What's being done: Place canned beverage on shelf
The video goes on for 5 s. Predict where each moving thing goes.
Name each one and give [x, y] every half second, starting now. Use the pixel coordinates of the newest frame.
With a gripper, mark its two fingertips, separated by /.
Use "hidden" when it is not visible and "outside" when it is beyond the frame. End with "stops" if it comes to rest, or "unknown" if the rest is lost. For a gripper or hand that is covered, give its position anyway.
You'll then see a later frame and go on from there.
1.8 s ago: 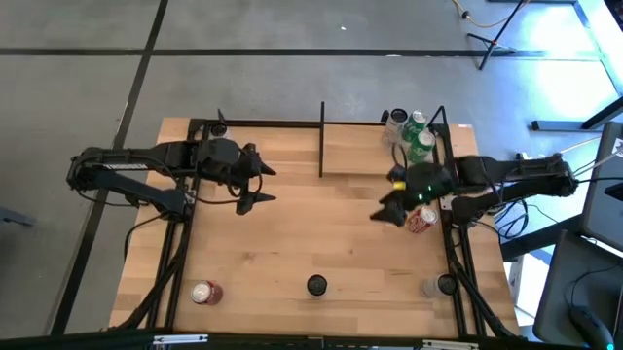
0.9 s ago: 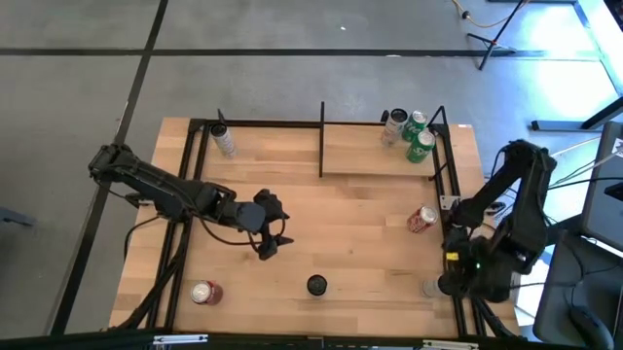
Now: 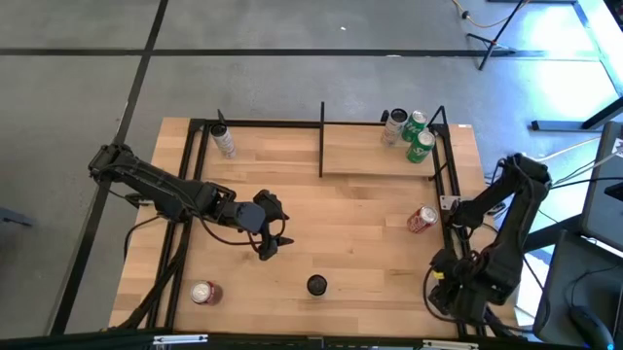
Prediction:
robot's left gripper: [289, 220]/[293, 240] [279, 220]/[283, 239] [246, 199]/[251, 217] [236, 192]/[240, 212] [237, 189]/[240, 210] [237, 190]/[240, 210] [237, 189]/[240, 210] [237, 189]/[240, 210] [244, 190]/[248, 210] [268, 208]/[267, 230] [289, 244]/[291, 266]
robot's right gripper: [438, 295]/[455, 278] [424, 292]/[434, 282] [375, 246]/[386, 237] [382, 176]/[395, 170] [394, 146]/[408, 142] [393, 148]/[407, 145] [390, 146]/[407, 141] [390, 140]/[410, 134] [375, 134]/[394, 126] [340, 207]/[348, 185] [355, 268]/[353, 241]

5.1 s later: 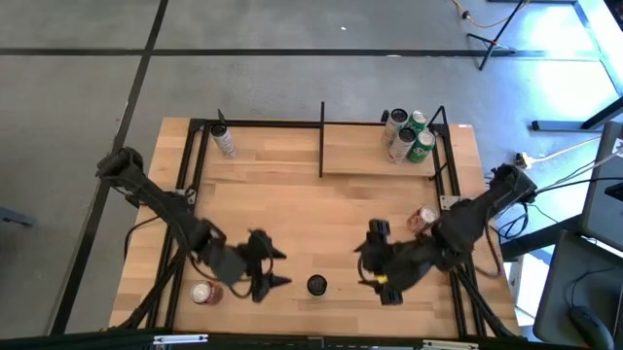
silver can with black lid: [316, 286] [316, 286] [316, 286] [315, 286] [315, 286] [314, 287] [317, 268] [342, 193] [357, 131] [362, 123] [365, 123]
robot's left gripper: [287, 259]/[290, 281] [296, 280]/[303, 300] [300, 275]/[307, 294] [293, 271]/[302, 289] [288, 282]/[294, 301] [293, 271]/[300, 290] [282, 260]/[287, 281] [265, 221]/[266, 244] [266, 193]/[270, 216] [264, 180]/[274, 199] [264, 178]/[274, 197]
robot's right gripper: [358, 279]/[355, 252] [344, 295]/[342, 271] [325, 287]/[325, 265] [331, 302]/[328, 280] [323, 296]/[321, 273] [312, 300]/[309, 277] [308, 286]/[308, 270] [330, 188]/[337, 175] [350, 127]/[360, 118] [354, 119]/[362, 111] [357, 120]/[365, 112]

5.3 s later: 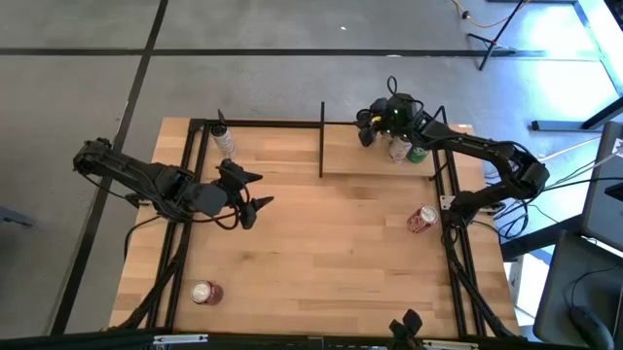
robot's left gripper: [264, 178]/[274, 197] [264, 178]/[274, 197] [264, 178]/[274, 198] [264, 178]/[274, 198] [264, 180]/[274, 200] [265, 179]/[273, 201] [268, 193]/[271, 217] [288, 215]/[291, 236] [244, 168]/[260, 180] [213, 127]/[231, 136] [210, 124]/[229, 130]
robot's right gripper: [356, 121]/[365, 113] [354, 123]/[367, 111] [358, 120]/[367, 112] [361, 117]/[371, 110] [361, 120]/[375, 110] [365, 119]/[379, 107] [372, 183]/[381, 168] [399, 228]/[409, 211] [383, 236]/[390, 216] [376, 195]/[387, 180] [373, 176]/[381, 161]

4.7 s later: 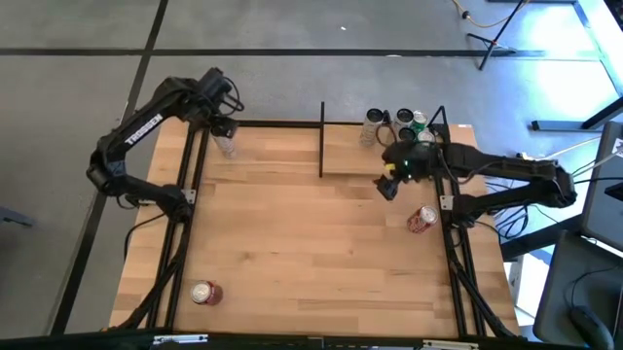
silver can with black lid: [223, 140] [223, 140] [223, 140] [225, 140] [244, 141] [285, 184] [318, 234] [335, 258] stops
robot's left gripper: [207, 121]/[225, 130] [210, 125]/[228, 130] [211, 127]/[229, 132] [217, 138]/[231, 142] [236, 136]/[247, 143] [277, 173]/[283, 185] [307, 233]/[313, 247] [326, 247]/[331, 262] [330, 247]/[335, 261] [333, 243]/[337, 258] [334, 242]/[340, 262]
robot's right gripper: [373, 182]/[384, 168] [375, 174]/[382, 159] [375, 174]/[382, 158] [375, 173]/[382, 158] [371, 176]/[379, 162] [358, 203]/[362, 187] [358, 243]/[357, 235] [353, 260]/[353, 250] [346, 265]/[346, 254] [344, 264]/[345, 250] [342, 263]/[344, 244]

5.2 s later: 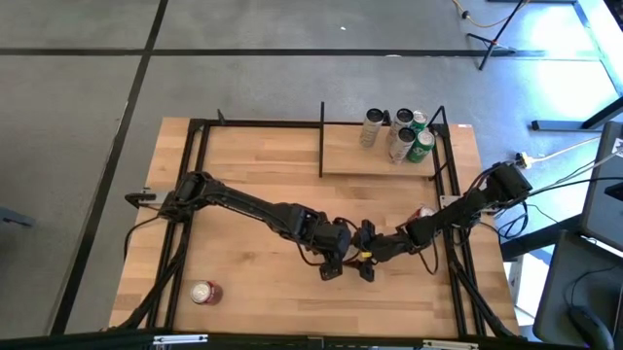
silver can with black lid: [339, 255] [336, 252] [334, 253] [336, 253] [340, 246] [345, 238] [351, 222] [362, 173] [369, 144] stops
robot's left gripper: [333, 243]/[339, 264] [315, 241]/[318, 264] [314, 258]/[316, 279] [321, 255]/[323, 276] [324, 251]/[327, 272] [323, 250]/[326, 271] [305, 225]/[309, 247] [303, 214]/[307, 236] [304, 211]/[308, 233] stops
robot's right gripper: [342, 263]/[344, 245] [350, 260]/[349, 240] [333, 259]/[334, 238] [332, 261]/[332, 240] [333, 261]/[333, 239] [330, 262]/[330, 243] [348, 222]/[350, 208] [362, 156]/[369, 144] [362, 146]/[368, 136] stops

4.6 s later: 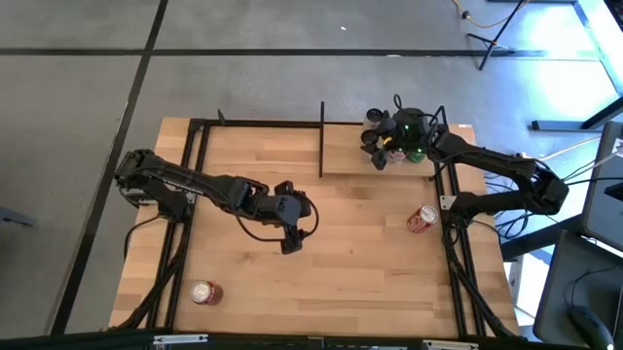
red soda can: [422, 220] [422, 220] [422, 220] [422, 220] [422, 220] [422, 220] [422, 220] [384, 220] [355, 227] stops
robot's left gripper: [307, 211]/[311, 233] [307, 211]/[311, 233] [307, 211]/[311, 233] [307, 211]/[311, 233] [310, 217]/[315, 238] [311, 217]/[315, 239] [311, 219]/[314, 241] [308, 223]/[311, 246] stops
robot's right gripper: [361, 147]/[368, 134] [362, 144]/[370, 131] [362, 139]/[370, 125] [375, 158]/[382, 143] [420, 208]/[430, 195] [419, 223]/[435, 208] [421, 224]/[430, 213] [392, 223]/[396, 210] [366, 229]/[363, 213] [364, 229]/[359, 214] [359, 234]/[352, 211]

